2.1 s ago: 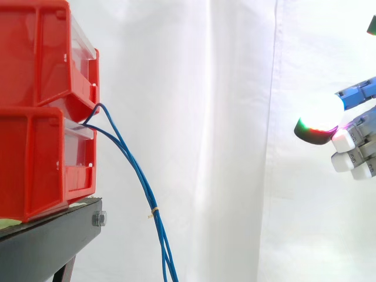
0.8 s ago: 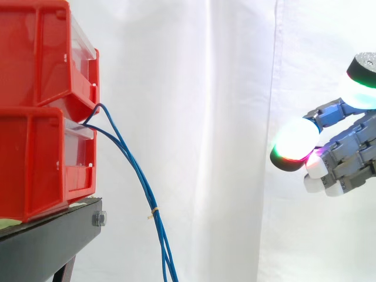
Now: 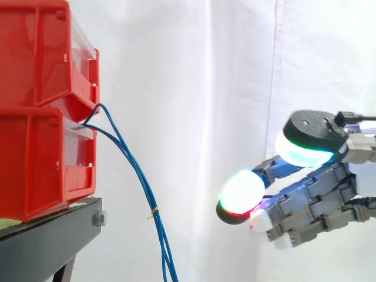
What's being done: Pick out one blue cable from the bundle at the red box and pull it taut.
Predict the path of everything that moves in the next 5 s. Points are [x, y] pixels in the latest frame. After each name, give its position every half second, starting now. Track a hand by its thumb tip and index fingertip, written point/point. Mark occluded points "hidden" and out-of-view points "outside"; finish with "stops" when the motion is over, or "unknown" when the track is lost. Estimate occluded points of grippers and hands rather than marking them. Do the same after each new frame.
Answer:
blue cable: [145, 183] [145, 183] [145, 183] [145, 183] [146, 183] [146, 183] [147, 183] [152, 182] [157, 181] [155, 180] [154, 179]
pair of blue cables: [141, 176] [141, 176] [141, 176] [141, 176] [142, 175] [142, 175] [143, 174] [147, 173] [150, 171] [149, 172] [149, 175]
yellow tie: [154, 211] [154, 211] [154, 211] [154, 211] [155, 210] [155, 210] [157, 208] [161, 202] [165, 198] [166, 204] [169, 213]
five-fingered robot hand: [285, 152]/[227, 197] [263, 149]/[210, 198] [228, 189]/[179, 236] [212, 191]/[162, 236] [197, 196]/[143, 240] [181, 200]/[125, 244] [170, 199]/[114, 242] [165, 189]/[116, 224] [160, 183]/[117, 211] [163, 178]/[116, 216] [166, 178]/[119, 223]

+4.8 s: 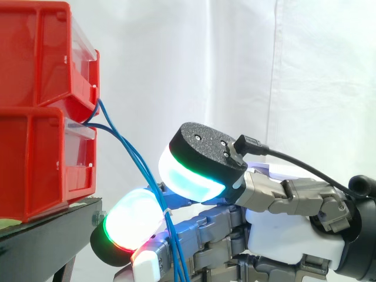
blue cable: [152, 179] [156, 179] [161, 179] [162, 179] [162, 185] [175, 190] [210, 182] [230, 157] [230, 138] [229, 137] [231, 140]
pair of blue cables: [147, 175] [152, 175] [153, 174] [155, 179] [156, 188] [171, 192] [205, 182] [224, 155] [224, 135] [223, 134] [224, 137]
yellow tie: [167, 211] [173, 215] [176, 207] [182, 213] [186, 219] [201, 216] [231, 198] [243, 167] [237, 144] [235, 142] [237, 145]
five-fingered robot hand: [167, 175]/[116, 223] [164, 183]/[124, 223] [160, 184]/[124, 209] [163, 191]/[129, 214] [165, 199]/[136, 221] [179, 200]/[158, 219] [211, 183]/[197, 199] [226, 153]/[213, 165] [227, 122]/[209, 143] [221, 117]/[205, 140] [214, 124]/[204, 142]

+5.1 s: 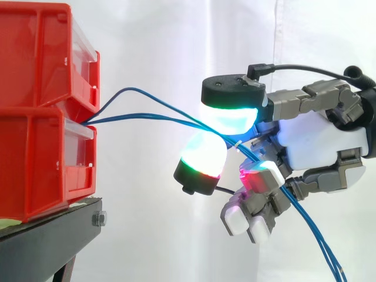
blue cable: [230, 140] [233, 146] [228, 140] [228, 136] [228, 134] [229, 137] [230, 139] [230, 138] [231, 135] [232, 132] [230, 129]
yellow tie: [237, 145] [241, 152] [242, 150] [251, 153] [253, 155] [251, 155] [249, 154] [252, 154] [255, 155] [259, 157] [261, 157]
five-fingered robot hand: [215, 125]/[204, 142] [217, 130]/[207, 147] [222, 127]/[206, 143] [233, 135]/[211, 143] [239, 140]/[211, 144] [232, 127]/[211, 145] [225, 114]/[211, 146] [228, 124]/[214, 145] [235, 135]/[217, 144] [241, 140]/[220, 142] [249, 151]/[221, 140]

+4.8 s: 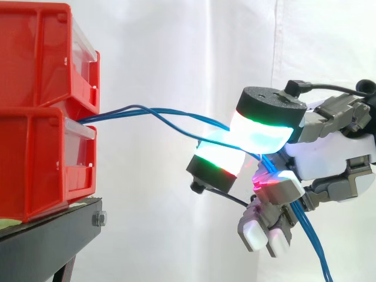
blue cable: [231, 130] [229, 128] [230, 131] [230, 134] [230, 139] [229, 140] [231, 142] [234, 135] [236, 127] [236, 128] [232, 131]
pair of blue cables: [223, 138] [220, 139] [221, 140] [223, 141] [224, 143] [224, 145] [226, 146] [227, 146] [227, 145] [226, 147] [222, 152]
yellow tie: [261, 157] hidden hidden [263, 152] [267, 156] [272, 161] [272, 161] [275, 164] [279, 169] [277, 170] [272, 171]
five-fingered robot hand: [243, 142]/[223, 142] [257, 164]/[218, 138] [244, 145]/[215, 139] [231, 126]/[212, 141] [228, 126]/[212, 144] [231, 133]/[213, 146] [231, 133]/[215, 148] [239, 138]/[220, 143] [248, 143]/[224, 137] [250, 145]/[222, 137] [251, 148]/[218, 139]

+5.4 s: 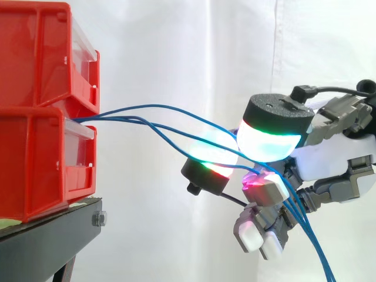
blue cable: [230, 133] [229, 135] [228, 134] [230, 136] [233, 140] [229, 140] [228, 140] [231, 143] [233, 146] [230, 141] [227, 136]
pair of blue cables: [219, 155] [218, 150] [213, 143] [206, 149] [198, 164] [196, 163] [195, 163] [196, 163] [197, 165] [181, 174] [164, 183]
yellow tie: [268, 173] [267, 173] [263, 179] [270, 179] [283, 175] [281, 179] [277, 186] [285, 201] [293, 206] [266, 221] [239, 237]
five-fingered robot hand: [251, 150]/[215, 142] [231, 125]/[216, 145] [219, 118]/[216, 143] [216, 122]/[217, 143] [217, 130]/[219, 144] [222, 130]/[217, 147] [224, 128]/[216, 148] [227, 133]/[219, 150] [229, 137]/[221, 151] [229, 134]/[220, 148] [229, 130]/[219, 145]

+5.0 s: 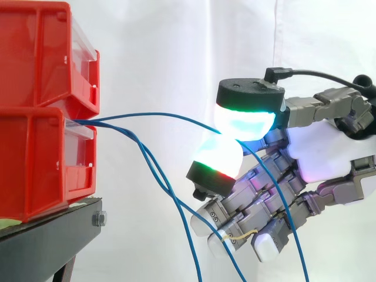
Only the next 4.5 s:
blue cable: [227, 136] [240, 144] [255, 142] [258, 142] [259, 139] [256, 125] stops
pair of blue cables: [164, 183] [158, 190] [156, 198] [157, 197] stops
yellow tie: [239, 237] [246, 259] [256, 267] [258, 264] [258, 259] [256, 247] stops
five-fingered robot hand: [229, 130]/[219, 145] [250, 141]/[243, 156] [269, 140]/[264, 155] [270, 139]/[266, 154] [267, 135]/[262, 151] [257, 119]/[248, 134] stops

